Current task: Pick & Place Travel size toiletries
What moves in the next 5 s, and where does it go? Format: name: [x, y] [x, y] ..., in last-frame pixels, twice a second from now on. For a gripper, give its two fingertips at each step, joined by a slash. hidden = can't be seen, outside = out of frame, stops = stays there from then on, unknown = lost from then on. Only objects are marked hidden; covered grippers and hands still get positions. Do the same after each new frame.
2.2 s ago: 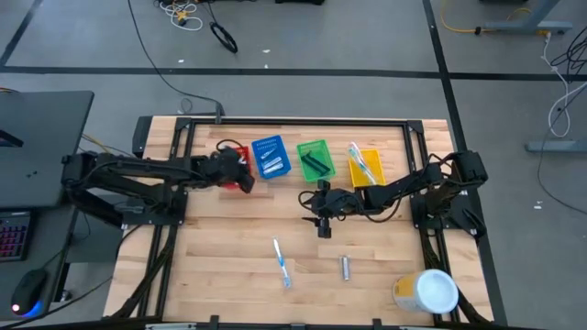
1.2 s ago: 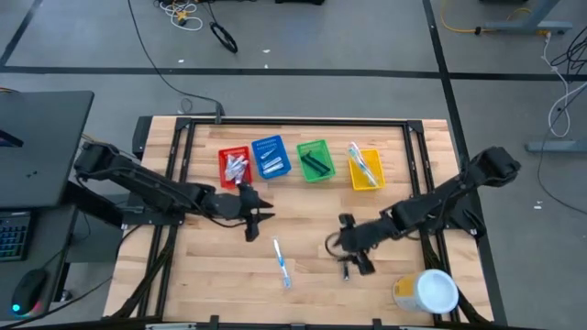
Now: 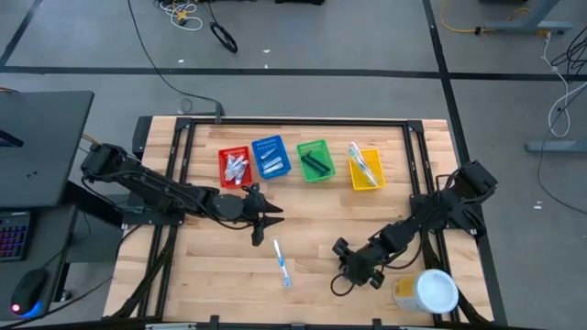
silver nail clipper: hidden hidden hidden [300, 196] [300, 193] [300, 191] [300, 188] [298, 185] stops
robot's left gripper: [283, 211]/[284, 219] [283, 212]/[284, 220] [283, 215]/[284, 222] [286, 198]/[288, 204] [288, 184]/[293, 192] [294, 183]/[298, 191] [295, 184]/[298, 191] [297, 179]/[301, 185] stops
robot's right gripper: [348, 275]/[339, 266] [343, 273]/[339, 268] [316, 231]/[315, 227] [302, 196]/[302, 192] [303, 192]/[303, 188] [302, 193]/[303, 189] [301, 191]/[302, 187] [299, 187]/[299, 183] stops

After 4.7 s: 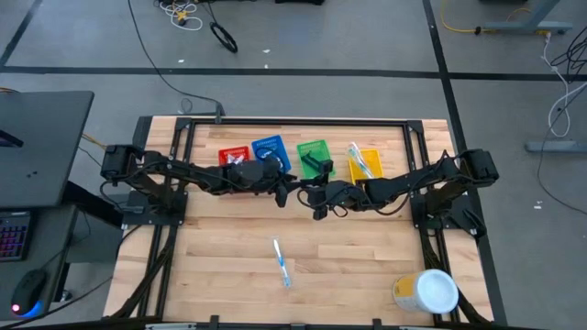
silver nail clipper: [297, 182] [296, 181] [287, 167] [279, 159] [274, 159] stops
blue and white toothbrush: [282, 263] [282, 263] [282, 263] [282, 263] [282, 263] [282, 263] [282, 263] [282, 264] [289, 261] [302, 248] [314, 230]
robot's left gripper: [297, 177]/[301, 183] [298, 180]/[300, 182] [291, 172]/[293, 174] [270, 156]/[274, 158] [269, 158]/[273, 160] [273, 160]/[280, 165] [284, 215]/[282, 225] [281, 239]/[274, 252] [278, 247]/[274, 254] [281, 245]/[280, 246] [292, 228]/[292, 229]
robot's right gripper: [301, 185]/[301, 181] [300, 186]/[301, 182] [302, 184]/[303, 177] [313, 194]/[315, 187] [309, 200]/[310, 193] [305, 218]/[306, 208] [305, 222]/[307, 212] [303, 222]/[305, 212] [303, 222]/[305, 212] [303, 222]/[305, 212] [312, 232]/[313, 222]

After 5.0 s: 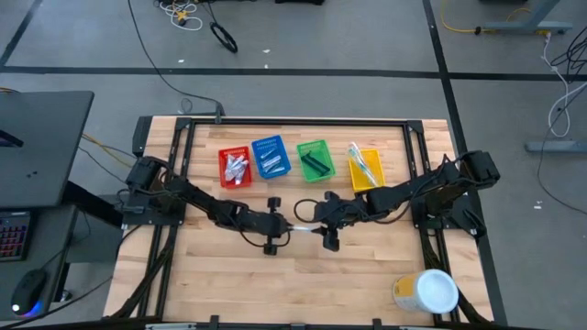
blue and white toothbrush: [314, 230] [319, 223] [319, 222] [321, 221] [323, 220] [339, 190] [351, 167] stops
robot's left gripper: [292, 228]/[292, 229] [298, 221]/[298, 222] [302, 218]/[302, 220] [302, 216]/[302, 219] [301, 216]/[302, 220] [301, 212]/[302, 221] [301, 212]/[302, 222] [301, 212]/[302, 222] [301, 212]/[302, 222] [300, 210]/[301, 220] [268, 190]/[269, 191]
robot's right gripper: [312, 232]/[313, 222] [317, 229]/[318, 219] [317, 227]/[318, 221] [321, 225]/[321, 223] [322, 225]/[322, 223] [335, 200]/[335, 199] [345, 162]/[347, 161] [352, 160]/[353, 159] [351, 164]/[355, 162] [351, 158]/[356, 154] [352, 174]/[352, 173]

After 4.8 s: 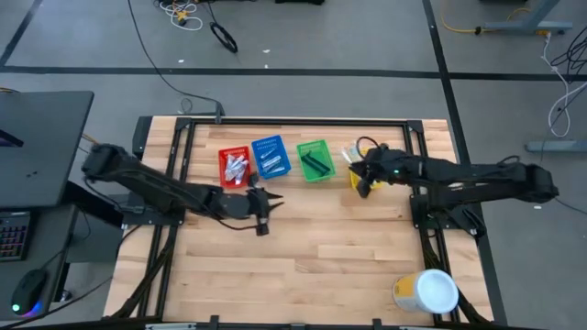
robot's left gripper: [285, 198]/[286, 203] [251, 190]/[251, 190] [236, 193]/[236, 193] [236, 187]/[236, 187] [234, 178]/[234, 179] stops
robot's right gripper: [350, 167]/[352, 163] [359, 185]/[359, 185] [368, 220]/[368, 220] [377, 219]/[377, 219] [376, 220]/[376, 220] [371, 214]/[371, 214] stops

